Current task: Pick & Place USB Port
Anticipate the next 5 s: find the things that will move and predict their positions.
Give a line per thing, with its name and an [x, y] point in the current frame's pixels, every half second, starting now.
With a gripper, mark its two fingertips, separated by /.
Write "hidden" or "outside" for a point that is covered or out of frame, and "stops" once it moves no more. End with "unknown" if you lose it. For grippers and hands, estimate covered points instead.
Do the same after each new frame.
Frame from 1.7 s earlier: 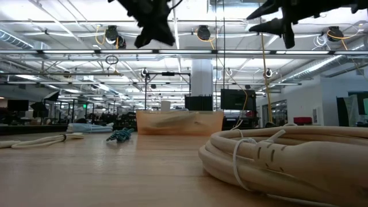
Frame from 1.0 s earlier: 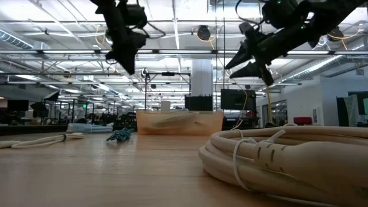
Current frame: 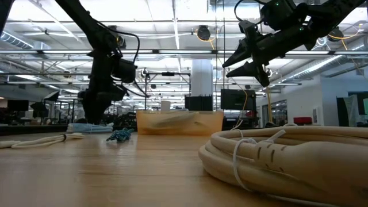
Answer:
light blue coiled cable: [90, 128] [97, 116] [103, 104] [110, 91] [152, 70] [176, 65] [189, 78] [196, 86] [206, 81] [201, 102] [194, 102]
robot's left gripper: [88, 123]/[94, 124] [98, 130]/[104, 132] [100, 125]/[100, 125] [120, 89]/[121, 89] [165, 54]/[165, 54] [178, 60]/[178, 60] [195, 69]/[195, 69] [204, 77]/[205, 76] [212, 70]/[212, 69] [205, 95]/[205, 95] [199, 100]/[199, 100]
robot's right gripper: [222, 67]/[226, 75] [222, 67]/[226, 75] [221, 64]/[225, 73] [221, 63]/[224, 71] [221, 63]/[224, 71] [216, 46]/[219, 56] stops

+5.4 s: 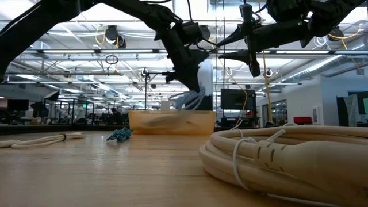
light blue coiled cable: [189, 100] [188, 94] [189, 101] [190, 108] [190, 110] stops
robot's left gripper: [197, 91]/[198, 91] [201, 80]/[202, 80] [201, 95]/[201, 94] [206, 113]/[207, 113] [207, 112]/[208, 112] [207, 112]/[208, 112] [207, 112]/[213, 107] [202, 98]/[207, 93] [164, 94]/[164, 94] [171, 105]/[171, 105] [179, 109]/[179, 109]
robot's right gripper: [216, 46]/[219, 56] [216, 45]/[218, 56] [216, 45]/[218, 55] [216, 45]/[218, 55] [216, 44]/[218, 54] [216, 39]/[217, 50] [216, 39]/[217, 50] [215, 38]/[217, 49] stops

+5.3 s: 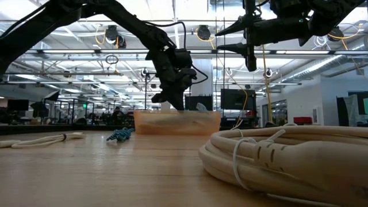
light blue coiled cable: [191, 113] [191, 113] [191, 112] [191, 112] [191, 112] [191, 112] [192, 113] [195, 113] [198, 114] stops
translucent orange bin: [177, 122] [177, 122] [177, 122] [177, 122] [177, 122] [177, 122] [178, 122] [181, 122] [185, 122] stops
robot's left gripper: [183, 111]/[183, 111] [180, 120]/[180, 120] [176, 102]/[176, 102] [178, 102]/[178, 102] [183, 100]/[183, 100] [178, 103]/[178, 103] [180, 108]/[180, 108] [184, 111]/[184, 111] [186, 114]/[186, 114] [185, 115]/[185, 115] [188, 115]/[188, 115]

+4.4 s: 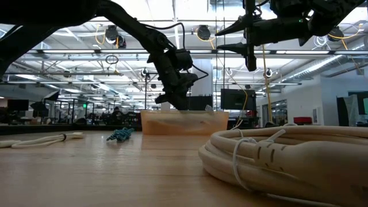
robot's left gripper: [185, 115]/[185, 115] [188, 115]/[188, 115] [188, 113]/[188, 113] [189, 103]/[189, 103] [186, 62]/[186, 62] [176, 31]/[176, 31] [180, 12]/[180, 12] outside outside outside [81, 52]/[84, 52]
robot's right gripper: [215, 36]/[216, 46] [215, 36]/[216, 47] [215, 36]/[216, 47] [215, 36]/[216, 47] [215, 35]/[216, 46] [222, 17]/[221, 29] outside [317, 48]/[317, 49] [315, 81]/[301, 92] [301, 119]/[280, 123] [289, 117]/[274, 122]

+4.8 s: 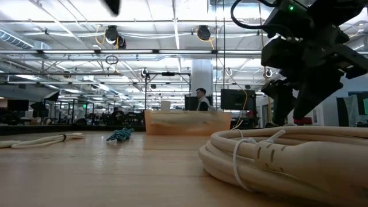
teal braided cable: [120, 135] [120, 135] [122, 134] [130, 129] [136, 125] hidden hidden hidden hidden hidden hidden
robot's left gripper: [116, 19]/[116, 19] [101, 94]/[116, 92] [128, 118]/[146, 114] [121, 146]/[137, 146] [157, 104]/[158, 104] outside outside outside outside outside outside
robot's right gripper: [293, 119]/[277, 123] [289, 116]/[275, 122] [286, 100]/[273, 110] [264, 47]/[256, 66] [245, 11]/[240, 35] outside outside outside outside outside outside

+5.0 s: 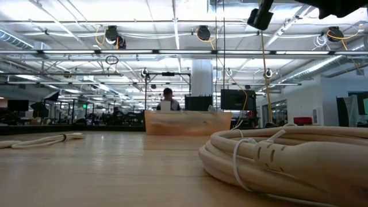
robot's left gripper: outside outside outside outside outside outside outside outside outside [66, 61]/[73, 59] [20, 123]/[48, 118]
robot's right gripper: outside outside outside outside outside outside outside outside outside [321, 72]/[320, 73] [253, 4]/[252, 19]

